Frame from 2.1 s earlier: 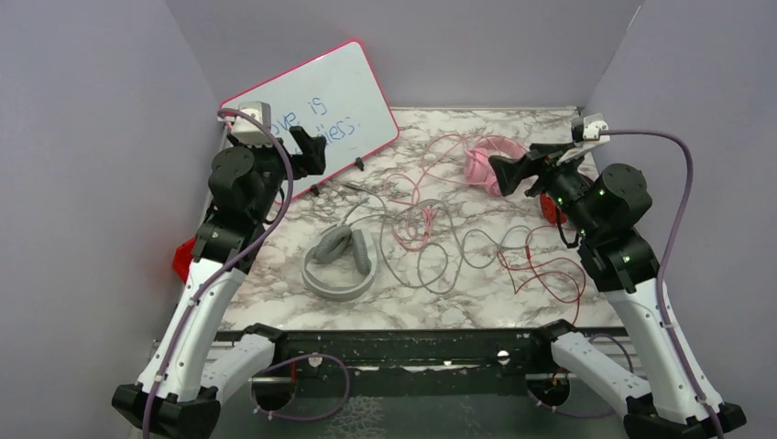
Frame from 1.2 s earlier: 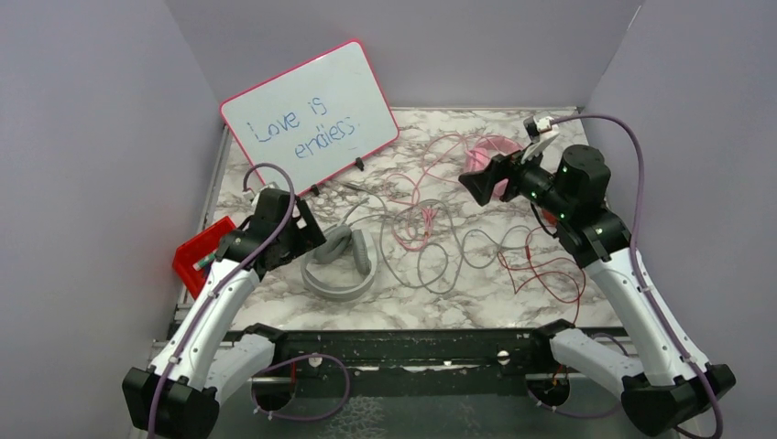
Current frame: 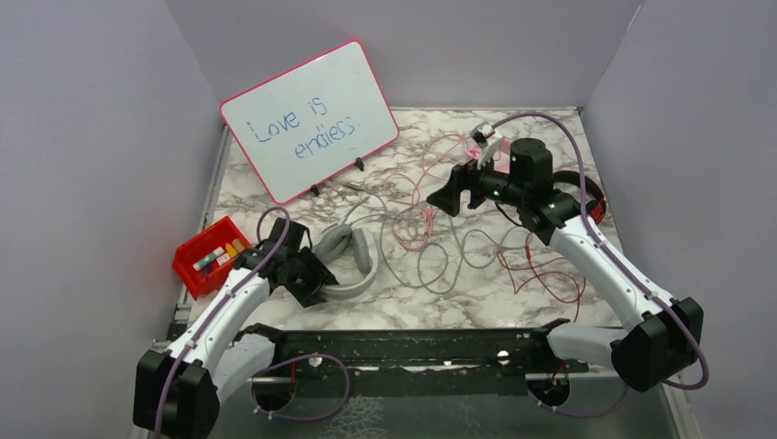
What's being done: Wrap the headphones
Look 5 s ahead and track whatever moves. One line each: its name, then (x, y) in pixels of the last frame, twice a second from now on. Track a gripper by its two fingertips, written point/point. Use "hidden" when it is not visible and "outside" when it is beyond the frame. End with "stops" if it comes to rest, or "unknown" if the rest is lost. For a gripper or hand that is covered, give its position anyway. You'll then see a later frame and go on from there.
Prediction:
grey-white wired headphones: (340, 260) (352, 222) (364, 165) (372, 140) (381, 147) (397, 165) (422, 197) (431, 191) (419, 134) (406, 94) (404, 92)
robot's left gripper: (329, 298)/(340, 286) (329, 288)/(335, 283) (331, 202)/(337, 200) (333, 148)/(339, 147) (338, 150)/(342, 149) (355, 185)/(358, 185) (390, 205)/(393, 205) (409, 199)/(411, 199) (402, 134)/(404, 134) (381, 113)/(382, 112) (382, 117)/(383, 116)
robot's right gripper: (428, 198)/(451, 182) (430, 197)/(453, 182) (460, 180)/(484, 174) (449, 201)/(465, 190) (471, 170)/(476, 166) (521, 89)/(522, 89) (439, 97)/(440, 96) (378, 140)/(378, 140) (378, 184)/(379, 184) (390, 177)/(400, 163) (420, 179)/(430, 156)

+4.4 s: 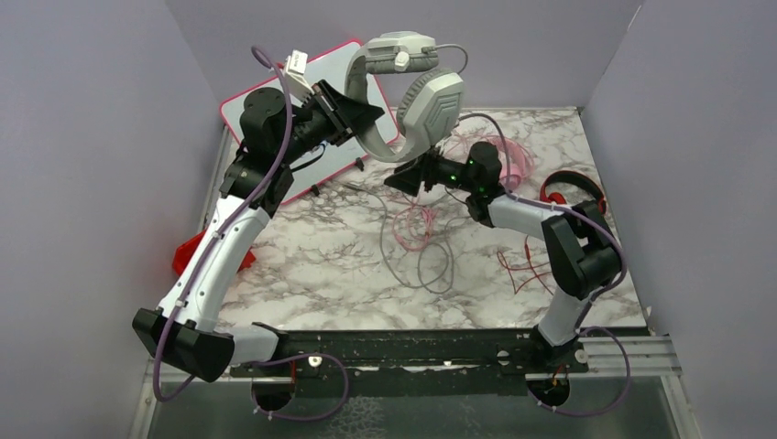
grey-white wired headphones: (407, 95) (404, 93) (404, 95) (421, 129) (435, 150) (416, 117) (398, 107) (378, 163) (359, 159) (362, 85) (364, 58)
robot's left gripper: (382, 112)/(384, 110) (381, 117)/(382, 115) (387, 123)/(388, 121) (412, 169)/(413, 169) (409, 147)/(411, 147) (373, 112)/(375, 112) (362, 101)/(364, 100) (356, 135)/(359, 134) (324, 193)/(326, 192) (328, 117)/(330, 116) (319, 71)/(321, 70)
robot's right gripper: (386, 179)/(395, 169) (416, 177)/(427, 152) (436, 131)/(436, 130) (396, 105)/(396, 104) (379, 190)/(379, 190) (390, 192)/(390, 191) (404, 197)/(411, 191) (429, 187)/(454, 177) (435, 227)/(461, 217) (419, 224)/(441, 212) (408, 212)/(417, 201)

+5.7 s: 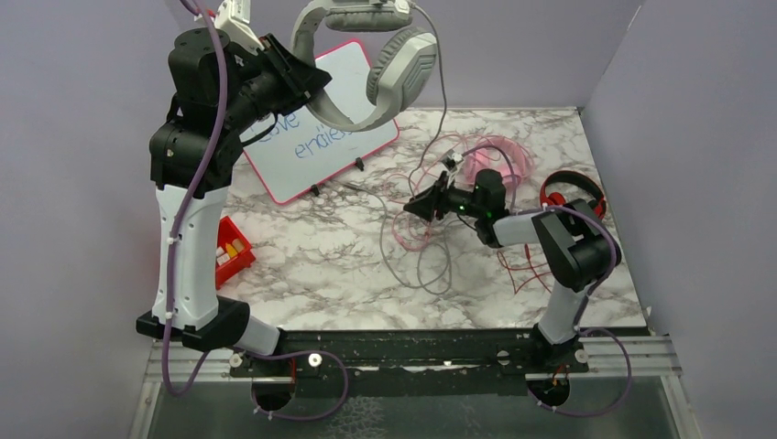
grey-white wired headphones: (369, 61) (374, 88) (385, 153) (400, 209) (426, 237) (430, 249) (420, 249) (435, 277) (462, 279) (489, 252) (466, 190)
robot's left gripper: (326, 76)/(329, 75) (335, 112)/(337, 111) (362, 189)/(364, 189) (379, 201)/(380, 202) (409, 220)/(410, 221) (424, 234)/(425, 235) (386, 234)/(388, 235) (393, 257)/(395, 258) (450, 275)/(452, 277) (466, 227)/(467, 229) (422, 158)/(424, 159)
robot's right gripper: (404, 207)/(408, 201) (446, 165)/(447, 165) (490, 69)/(491, 69) (450, 86)/(451, 85) (422, 114)/(422, 114) (414, 101)/(415, 101) (478, 46)/(479, 45) (484, 10)/(485, 9) (445, 42)/(446, 42) (412, 101)/(413, 101) (406, 132)/(406, 131)

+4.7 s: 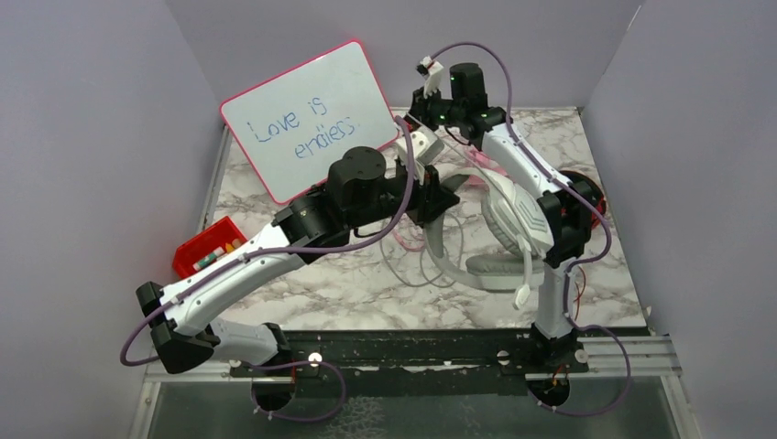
grey-white wired headphones: (492, 232) (455, 168) (447, 125) (427, 73) (402, 54) (392, 65) (391, 112) (386, 143) (379, 167) (375, 177) (369, 205)
robot's left gripper: (460, 198)/(461, 199) (400, 137)/(402, 137) (389, 112)/(392, 112) (365, 79)/(368, 78) (344, 53)/(346, 52) (333, 68)/(335, 68) (341, 118)/(343, 118) (344, 133)/(346, 133) (338, 163)/(339, 163) (334, 170)/(335, 170) (327, 210)/(328, 210)
robot's right gripper: (400, 125)/(400, 125) (404, 132)/(404, 131) (395, 148)/(395, 147) (399, 154)/(400, 154) (407, 170)/(407, 169) (428, 171)/(429, 171) (430, 173)/(430, 172) (417, 179)/(417, 178) (409, 181)/(410, 180) (420, 186)/(420, 185) (405, 206)/(406, 206)

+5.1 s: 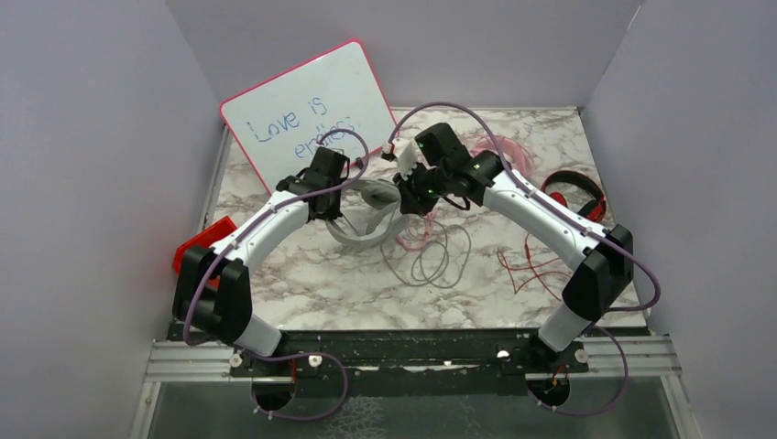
grey-white wired headphones: (368, 212) (359, 224) (358, 229) (358, 229) (358, 229) (358, 229) (358, 198) (361, 184) (367, 189) (373, 199) (376, 208)
robot's left gripper: (330, 213)/(331, 213) (320, 225)/(322, 226) (317, 230)/(318, 230) (317, 230)/(318, 230) (317, 229)/(318, 230) (317, 229)/(318, 229) (314, 210)/(315, 210) (320, 191)/(321, 190) (328, 197)/(329, 197) (332, 200)/(333, 199) (336, 204)/(337, 205)
robot's right gripper: (404, 208)/(404, 208) (396, 222)/(397, 221) (401, 235)/(425, 220) (441, 248)/(461, 250) (445, 236)/(454, 236) (451, 236)/(451, 236) (426, 241)/(426, 240) (414, 219)/(415, 218) (414, 179)/(414, 178) (429, 152)/(429, 152) (430, 129)/(431, 128)

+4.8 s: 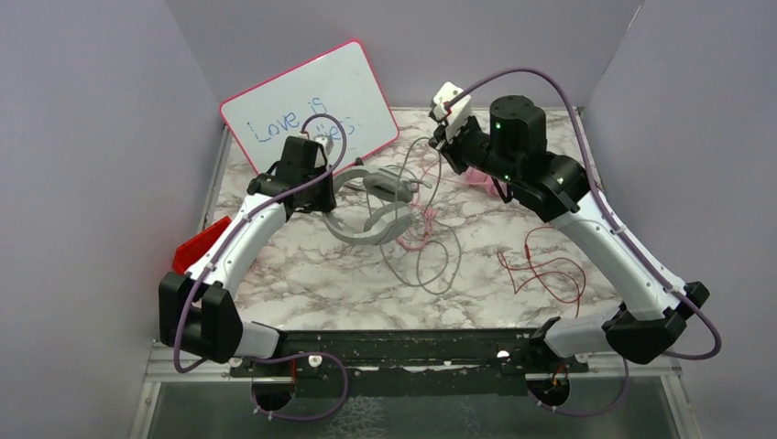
grey-white wired headphones: (374, 206) (379, 210) (386, 216) (393, 217) (395, 201) (400, 174) (405, 145) (407, 130) (406, 119) (393, 109) (383, 115)
robot's left gripper: (335, 204)/(336, 204) (342, 205)/(343, 205) (354, 209)/(355, 209) (358, 209)/(359, 209) (362, 192)/(363, 192) (363, 175)/(364, 175) (366, 148)/(367, 148) (368, 129)/(368, 129) (366, 115)/(367, 115) (342, 106)/(343, 105) (334, 116)/(335, 116)
robot's right gripper: (430, 141)/(431, 140) (424, 121)/(424, 121) (380, 121)/(381, 121) (403, 124)/(404, 124) (394, 180)/(395, 180) (393, 181)/(393, 181) (389, 185)/(389, 184) (385, 188)/(385, 187) (387, 203)/(387, 203) (405, 221)/(405, 221) (410, 221)/(410, 221)

